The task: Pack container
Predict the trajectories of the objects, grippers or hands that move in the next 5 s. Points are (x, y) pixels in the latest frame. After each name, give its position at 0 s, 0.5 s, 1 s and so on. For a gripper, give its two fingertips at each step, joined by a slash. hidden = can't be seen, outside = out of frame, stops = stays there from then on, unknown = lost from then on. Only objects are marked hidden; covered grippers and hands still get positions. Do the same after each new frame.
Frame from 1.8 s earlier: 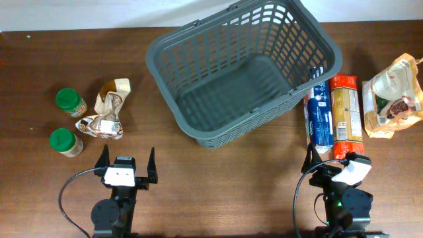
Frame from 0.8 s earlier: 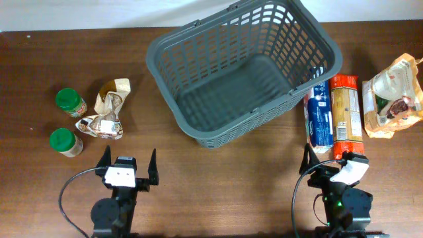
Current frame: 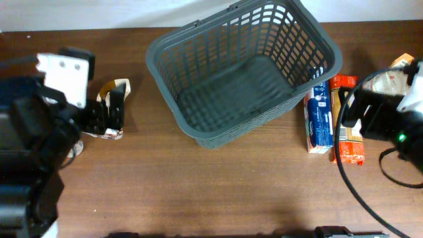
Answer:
grey plastic basket: (243, 74) (243, 74) (243, 74) (243, 72) (243, 65) (246, 63) (248, 63) (245, 63) (229, 63) (219, 63) (219, 63)
robot's left gripper: (71, 75)/(122, 83) (140, 86)/(140, 86) (224, 149)/(224, 149) (222, 161)/(222, 161) (197, 131)/(197, 131) (174, 122)/(174, 122) (131, 104)/(131, 104) (120, 104)/(120, 104) (120, 107)/(120, 107) (81, 107)/(106, 107) (51, 107)/(98, 102)
robot's right gripper: (341, 92)/(387, 99) (334, 65)/(334, 65) (313, 56)/(313, 56) (309, 63)/(309, 63) (309, 74)/(309, 74) (303, 74)/(303, 74) (364, 39)/(364, 39) (329, 50)/(329, 50) (306, 48)/(306, 48) (360, 64)/(360, 64) (417, 72)/outside

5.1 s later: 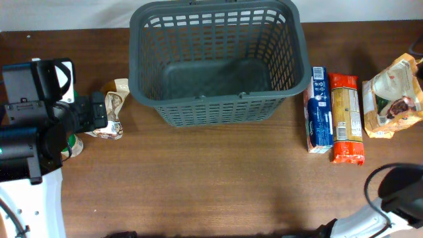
orange food pouch: (393, 97) (393, 97) (385, 95) (397, 64) (360, 34) (271, 34) (259, 57) (257, 67) (256, 69) stops
robot's right gripper: outside (382, 89)/(409, 102) (379, 92)/(381, 94) (392, 70)/(394, 72) outside (256, 18)/(259, 19) (259, 53)/(262, 54) (254, 71)/(257, 71) (254, 81)/(257, 81) (246, 71)/(268, 74) (343, 2)/(381, 12)

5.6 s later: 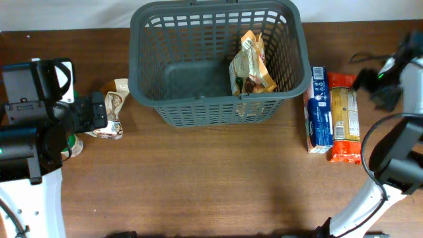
red-ended spaghetti packet: (344, 118) (345, 117) (348, 110) (351, 86) (295, 67) (239, 47) (205, 40) (206, 63) (206, 68) stops
robot's right gripper: (348, 93)/(370, 107) (334, 111)/(353, 121) (344, 115)/(345, 115) (373, 61)/(373, 62) (266, 39)/(266, 39) (224, 31)/(225, 31) (211, 41)/(211, 41) (209, 46)/(215, 33) outside (348, 73)/(363, 84) (312, 86)/(331, 95)

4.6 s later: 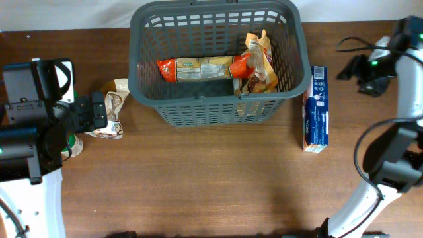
blue tissue pack: (316, 109) (316, 109) (318, 111) (354, 54) (243, 41) (200, 37) (198, 44) (200, 54) stops
robot's left gripper: (50, 107)/(97, 102) (50, 107)/(97, 102) (50, 107)/(97, 102) (50, 107)/(97, 102) (50, 107)/(97, 102) (50, 107)/(97, 102) (50, 107)/(97, 102) (50, 107)/(97, 102) (50, 107)/(97, 102) (51, 104)/(98, 99) (67, 81)/(108, 75)
robot's right gripper: (339, 77)/(355, 88) (312, 88)/(330, 96) (316, 108)/(318, 108) (351, 46)/(354, 46) (247, 35)/(248, 31) (199, 29)/(200, 27) (197, 56)/(202, 44) (203, 37)/(214, 16) outside (399, 23)/outside (396, 26)/outside

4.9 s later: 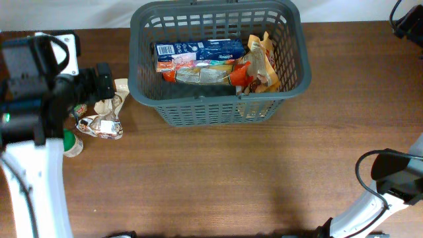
crumpled beige and brown pouch: (107, 112) (107, 112) (107, 112) (106, 109) (102, 91) (116, 36) (206, 28) (249, 41) (246, 50) stops
robot's left gripper: (66, 79)/(108, 73) (88, 102)/(120, 96) (102, 114)/(123, 115) (113, 113)/(113, 113) (109, 93)/(109, 93) (127, 4)/(127, 4) (212, 16)/(212, 16) (253, 30)/(254, 36) (226, 3)/(240, 39) (74, 21)/(121, 39) (33, 93)/(67, 82)

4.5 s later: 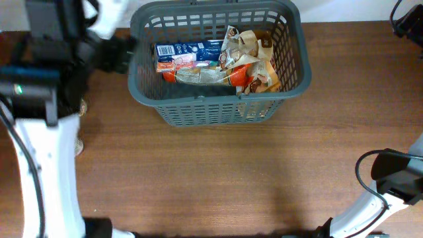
green-lidded jar: (71, 102) (71, 102) (71, 102) (71, 102) (73, 102) (56, 82) (107, 26) (211, 48) hidden hidden (177, 97)
robot's left gripper: (74, 21)/(121, 39) (33, 93)/(67, 82) (65, 117)/(92, 106) (67, 115)/(93, 105) (74, 116)/(90, 109) (57, 97)/(76, 91) outside/(108, 8) (201, 37)/(209, 58) (178, 88)/(185, 103) (173, 100)/(181, 115) (168, 52)/(188, 77)

